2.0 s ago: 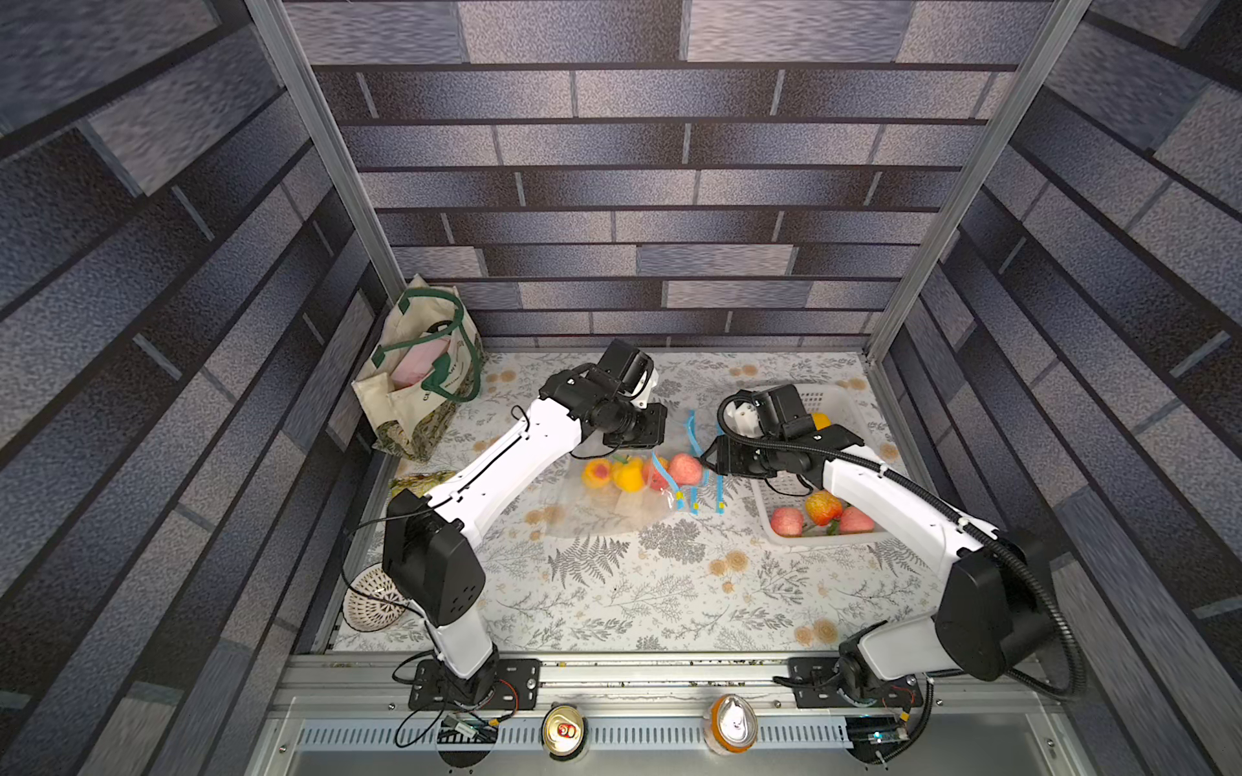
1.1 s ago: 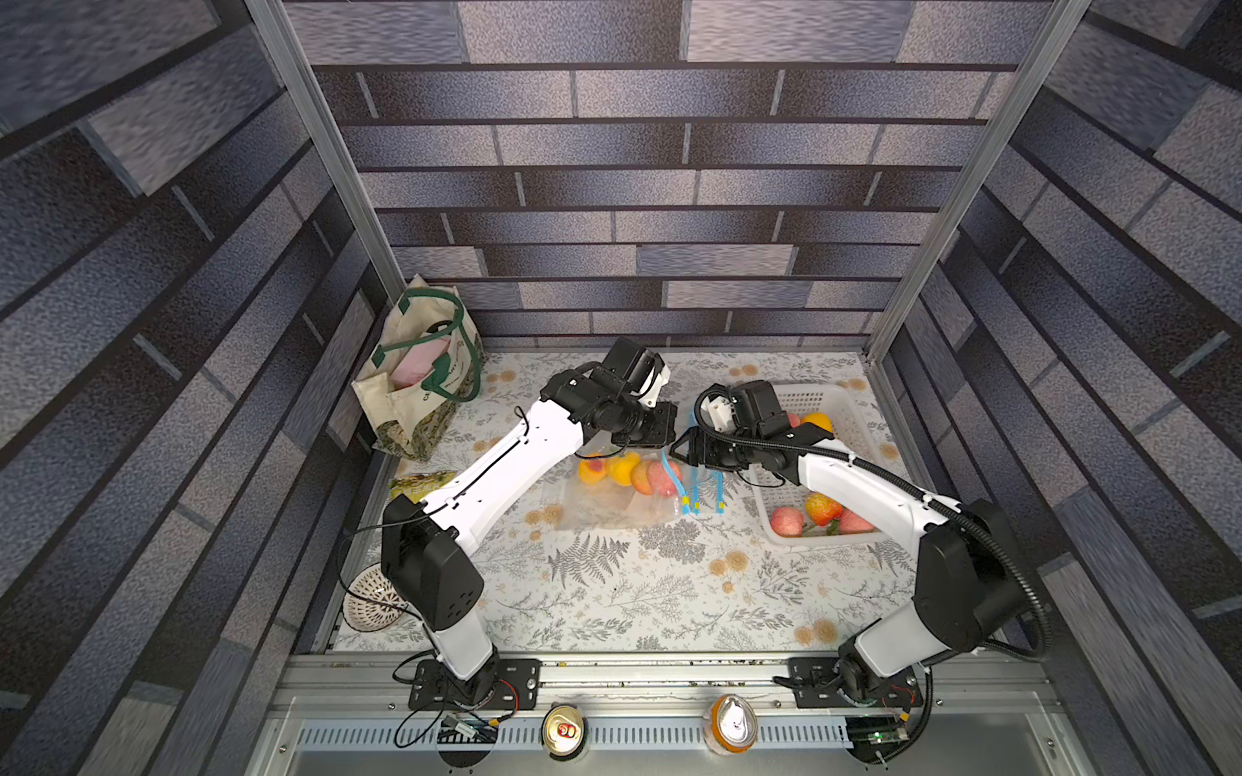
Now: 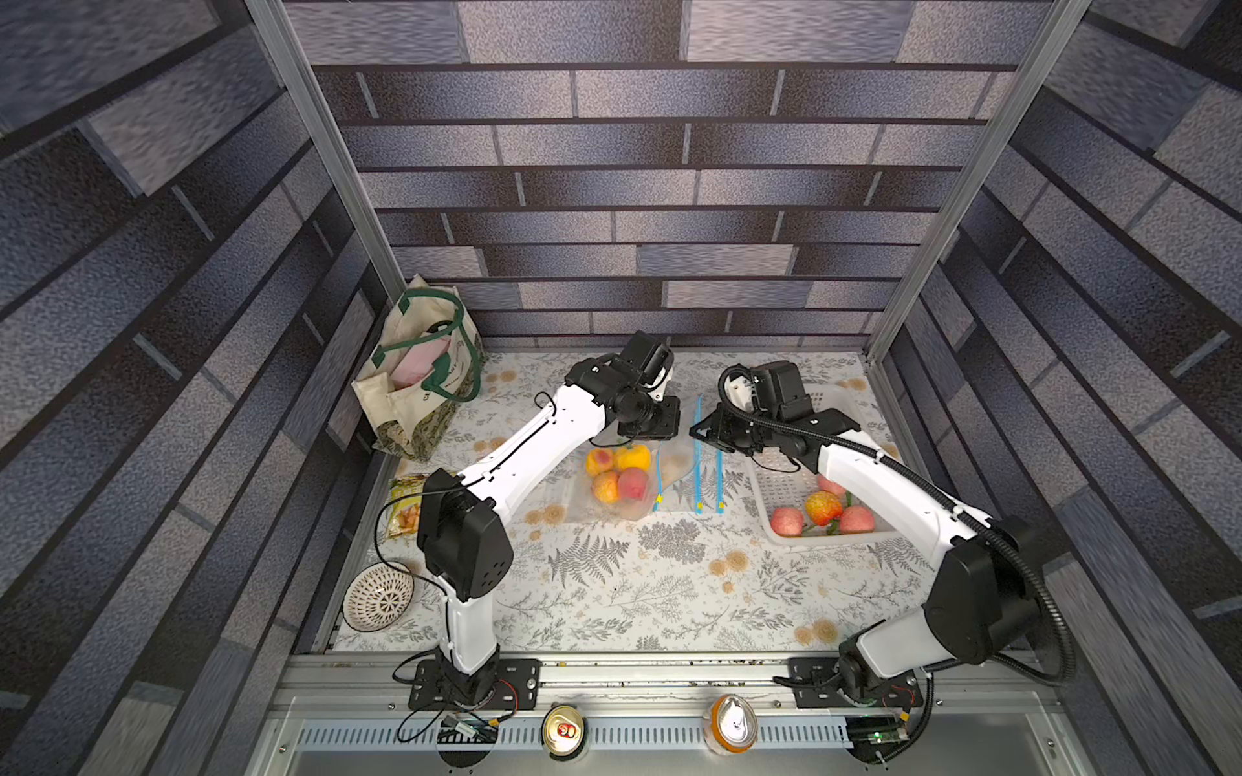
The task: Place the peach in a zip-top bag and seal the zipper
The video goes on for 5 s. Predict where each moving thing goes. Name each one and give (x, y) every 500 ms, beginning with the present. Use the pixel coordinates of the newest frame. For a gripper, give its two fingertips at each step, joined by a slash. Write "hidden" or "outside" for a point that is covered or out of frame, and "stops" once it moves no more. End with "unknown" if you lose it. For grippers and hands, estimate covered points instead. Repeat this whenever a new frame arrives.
clear zip-top bag with blue zipper: (619, 473) (627, 468) (648, 448) (648, 447) (648, 446) stops
robot's left gripper: (670, 433)/(678, 433) (621, 419)/(669, 431) (634, 503)/(659, 524) (639, 473)/(656, 484) (642, 492)/(662, 510) (641, 487)/(653, 498) (642, 483)/(656, 494) (637, 488)/(655, 502) (631, 491)/(645, 502) (637, 494)/(649, 504) (645, 495)/(650, 499)

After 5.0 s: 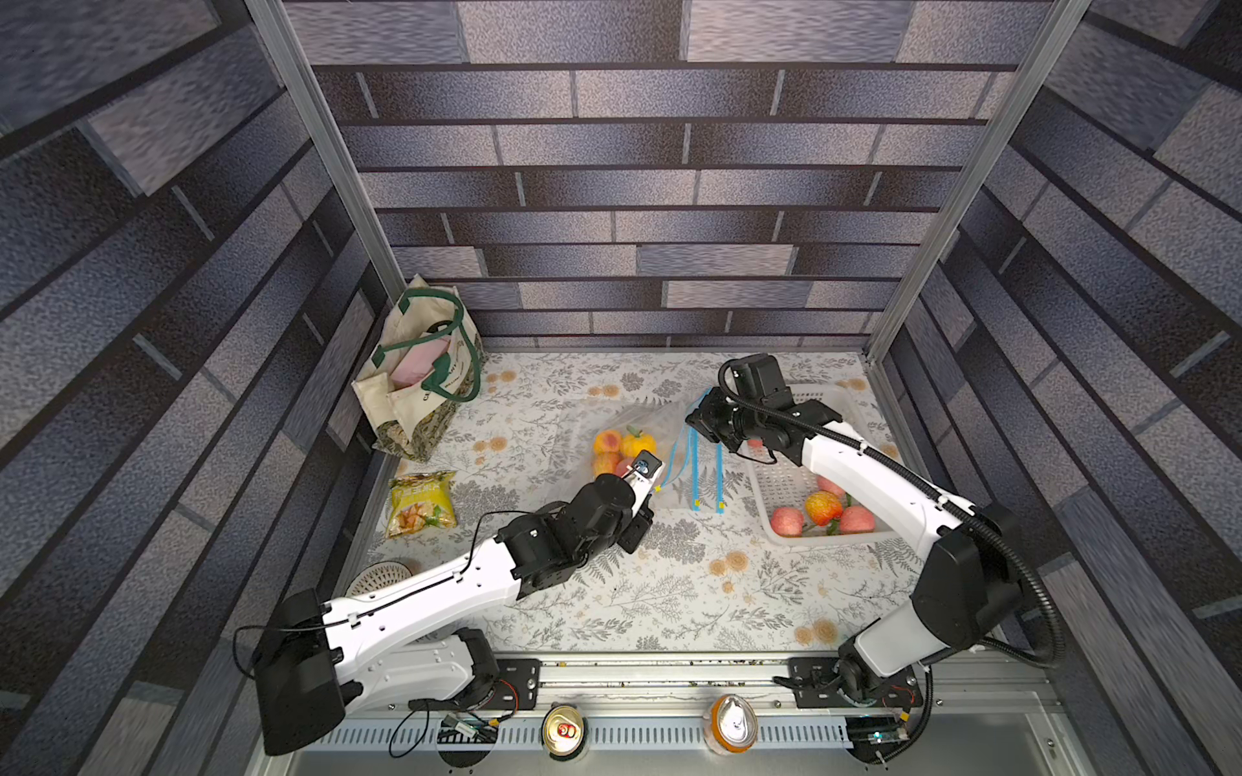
clear zip-top bag with blue zipper: (639, 444) (637, 448) (628, 450) (614, 457) stops
pink peach: (631, 468) (627, 471) (611, 464) (585, 465) (579, 482) (580, 483) (579, 483) (578, 484) (577, 485) (578, 485) (586, 479)
orange peach: (605, 466) (603, 469) (602, 469) hidden (571, 490) stops
yellow peach: (639, 446) (637, 448) (630, 450) (623, 450) hidden hidden hidden hidden (621, 473) stops
yellow peach with red blush: (607, 442) (605, 444) (602, 446) (600, 446) hidden hidden hidden hidden hidden hidden (605, 485)
robot's left gripper: (645, 495)/(650, 499) (650, 498)/(651, 499) (633, 490)/(633, 490) (591, 457)/(591, 457) (597, 462)/(597, 463) (601, 466)/(601, 467) (600, 466)/(600, 467) (598, 468)/(599, 468) (599, 467)/(600, 468) (597, 464)/(597, 464) (565, 457)/(566, 457)
robot's right gripper: (687, 419)/(687, 420) (684, 421)/(684, 421) (677, 417)/(695, 426) (642, 429)/(646, 405) (609, 467)/(602, 445) (602, 468)/(597, 454) (604, 466)/(600, 454) (605, 458)/(603, 452) (607, 457)/(606, 453) (616, 448)/(616, 445) (657, 433)/(657, 430)

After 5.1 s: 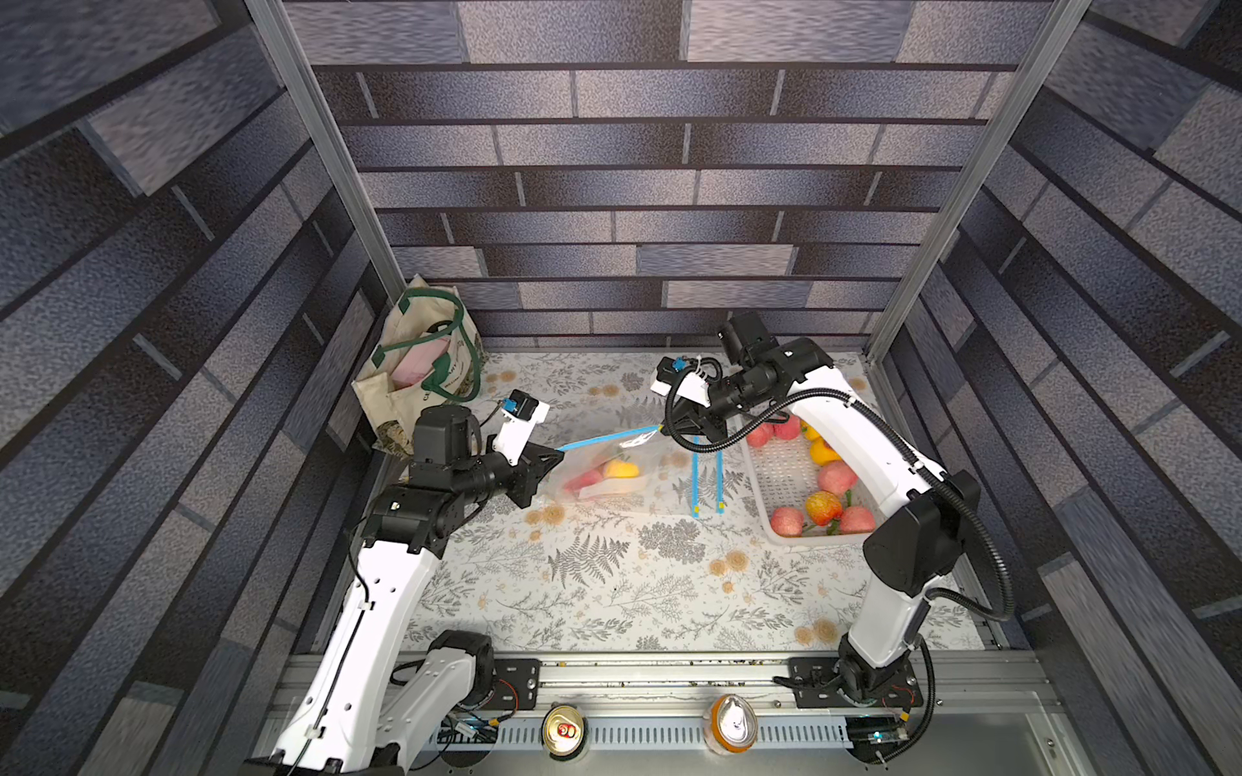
clear zip-top bag with blue zipper: (615, 464) (615, 460) (617, 452) (570, 368) (553, 341) (573, 376) (580, 384) stops
pink peach: (588, 477) (588, 475) (590, 473) (571, 446) hidden hidden hidden (559, 396) stops
orange peach: (576, 483) (572, 483) (574, 483) (545, 418) (524, 369) hidden hidden (532, 404) stops
yellow peach: (621, 469) (617, 469) (619, 466) (574, 404) (541, 357) hidden hidden (572, 372) stops
yellow peach with red blush: (605, 485) (602, 485) (603, 481) (564, 413) (532, 370) (532, 382) stops
robot's left gripper: (561, 455)/(562, 456) (557, 454)/(558, 455) (561, 428)/(562, 428) (510, 301)/(511, 301) (555, 335)/(556, 335) (581, 368)/(605, 379) (620, 418)/(656, 422) (669, 487)/(697, 495) (681, 490)/(698, 495) (684, 494)/(685, 495) (661, 468)/(661, 468)
robot's right gripper: (666, 430)/(666, 427) (693, 420)/(693, 418) (682, 388)/(693, 374) (713, 340)/(736, 331) (704, 361)/(726, 354) (709, 385)/(732, 382) (746, 395)/(772, 399) (789, 412)/(817, 422) (803, 415)/(829, 427) (793, 416)/(817, 427) (747, 425)/(768, 434)

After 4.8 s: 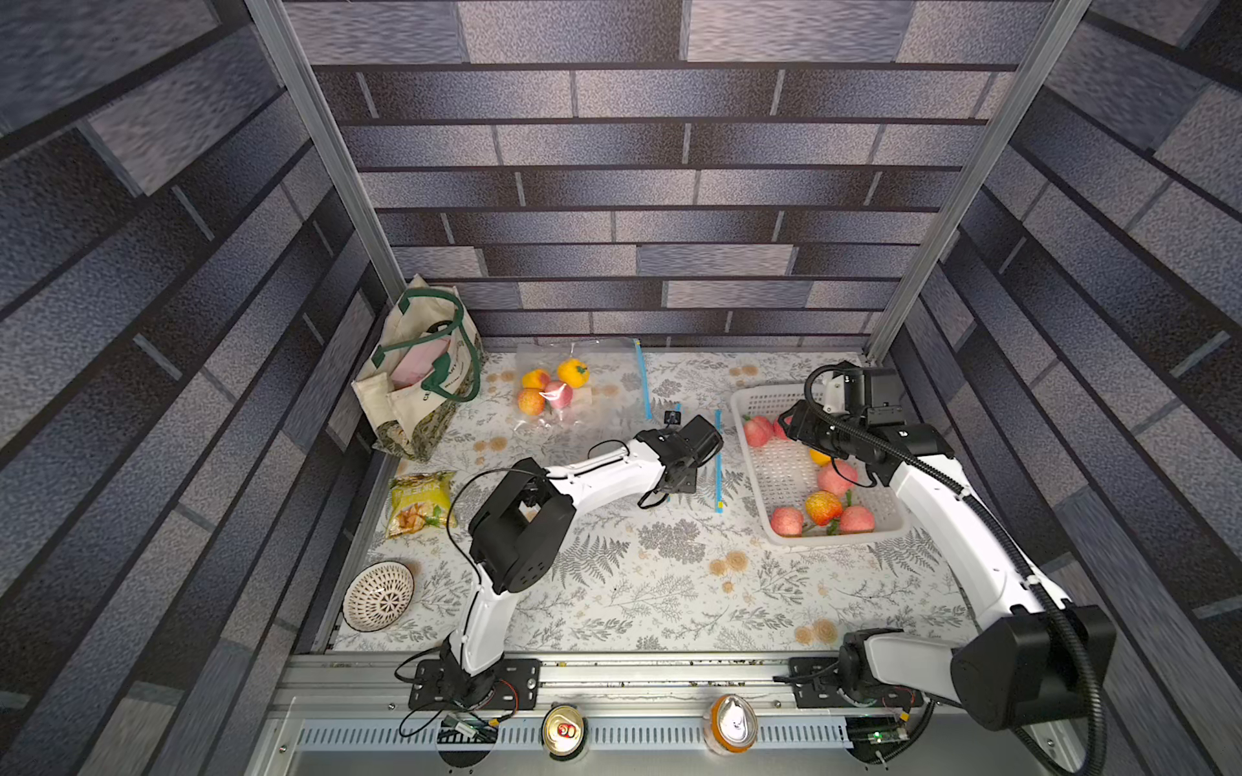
clear zip-top bag with blue zipper: (617, 458) (602, 462) (600, 462) (600, 462) (598, 462) (582, 456) (576, 457) (580, 463) (580, 468) (582, 476) (588, 481)
robot's left gripper: (669, 477)/(669, 477) (654, 465)/(654, 465) (649, 466)/(650, 466) (651, 464)/(651, 464) (627, 467)/(651, 460) (621, 462)/(645, 456) (612, 458)/(631, 452) (612, 458)/(628, 454) (602, 461)/(621, 458) (604, 446)/(619, 443) (608, 443)/(609, 443)
robot's right gripper: (779, 418)/(802, 429) (683, 448)/(701, 458) (662, 433)/(675, 441) (657, 434)/(663, 437) (641, 436)/(641, 436) (621, 426)/(622, 426) (623, 432)/(624, 432) (624, 435)/(624, 435) (626, 442)/(626, 442) (624, 449)/(625, 449) (638, 455)/(639, 455)

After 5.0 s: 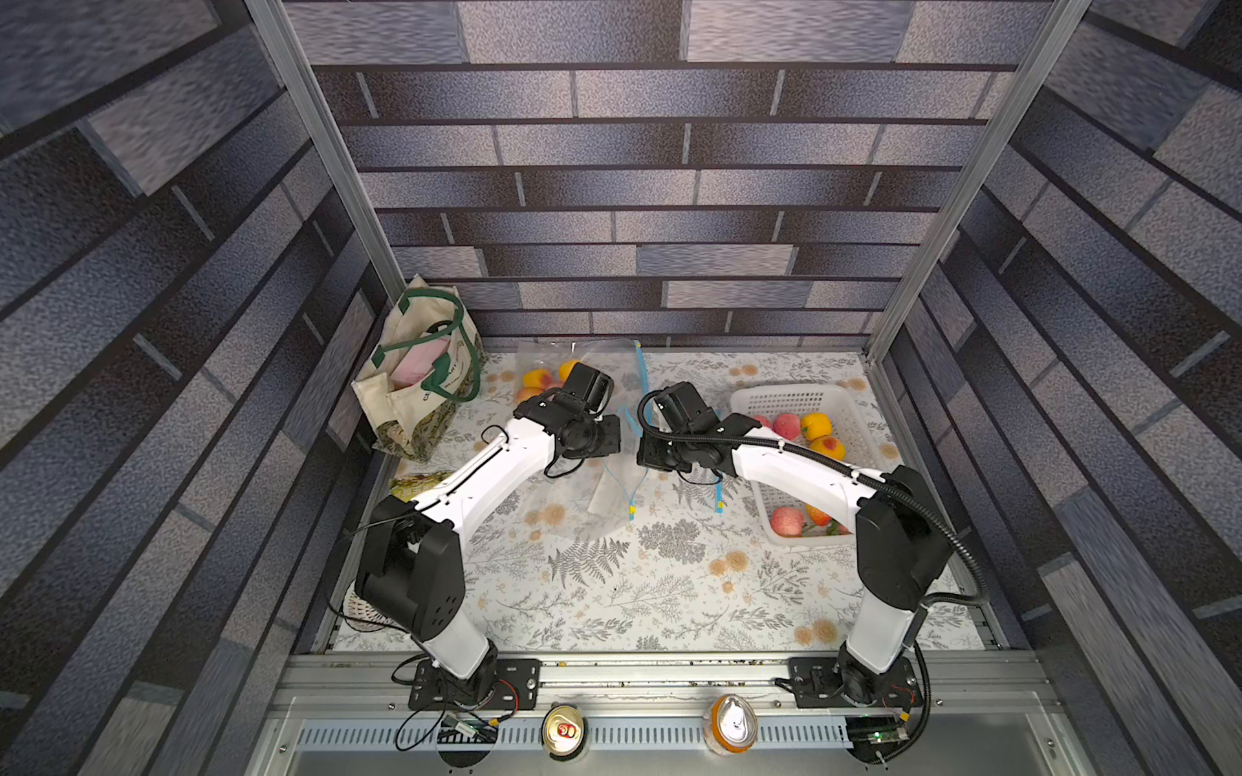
clear zip-top bag with blue zipper: (588, 481) (596, 485) (600, 489) (600, 489) (602, 490) (603, 491) (612, 492) (621, 491) stops
red-pink peach: (759, 433) (759, 433) (759, 433) (759, 432) (759, 431) (759, 431) (702, 439) (680, 447) (677, 451) (677, 469) (673, 490)
robot's left gripper: (608, 443)/(609, 443) (616, 448)/(617, 448) (632, 453)/(633, 453) (642, 453)/(642, 453) (642, 456)/(643, 456) (643, 453)/(643, 453) (657, 457)/(657, 457) (665, 460)/(666, 459) stops
robot's right gripper: (639, 455)/(639, 455) (633, 459)/(649, 464) (728, 418)/(754, 430) (750, 431)/(780, 448) (746, 423)/(773, 442) (751, 422)/(772, 436) (690, 424)/(706, 435) (673, 433)/(678, 453) (673, 437)/(673, 460) (673, 452)/(685, 472) (667, 479)/(688, 492)

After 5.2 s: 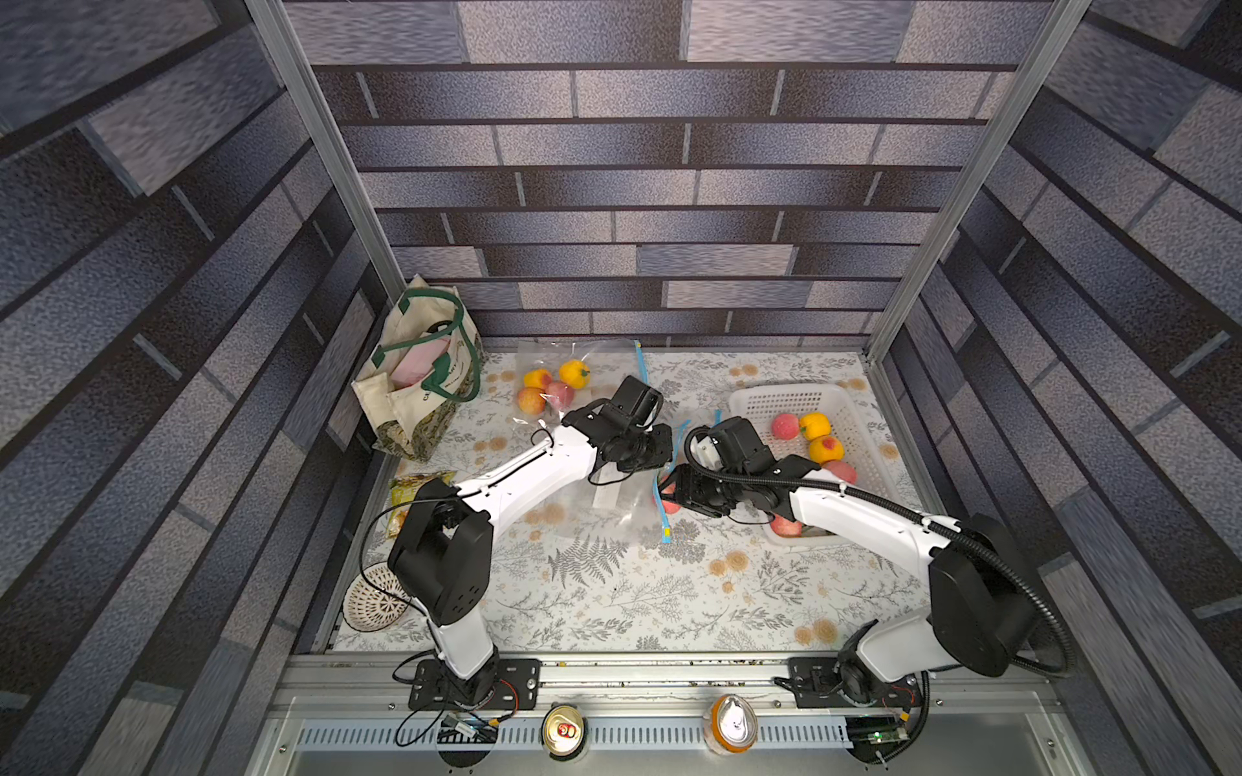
clear zip-top bag with blue zipper: (623, 491) (619, 491) (619, 492) (611, 497) (599, 498) stops
red-pink peach: (671, 499) (668, 491) (666, 491) (655, 497) (645, 508) (650, 504) hidden (623, 506) (621, 497) (613, 502) (602, 511)
robot's left gripper: (669, 458)/(669, 457) (666, 464)/(667, 464) (664, 462)/(665, 462) (657, 470)/(658, 470) (666, 483)/(667, 483) (651, 477)/(651, 476) (638, 483)/(638, 482) (627, 477)/(628, 476) (630, 463)/(630, 462) stops
robot's right gripper: (656, 494)/(678, 502) (657, 487)/(677, 494) (649, 488)/(670, 498) (635, 492)/(656, 505) (631, 512)/(654, 508) (643, 487)/(671, 484) (632, 492)/(670, 496) (627, 478)/(663, 483) (625, 480)/(643, 485) (626, 480)/(649, 486) (640, 479)/(657, 482)

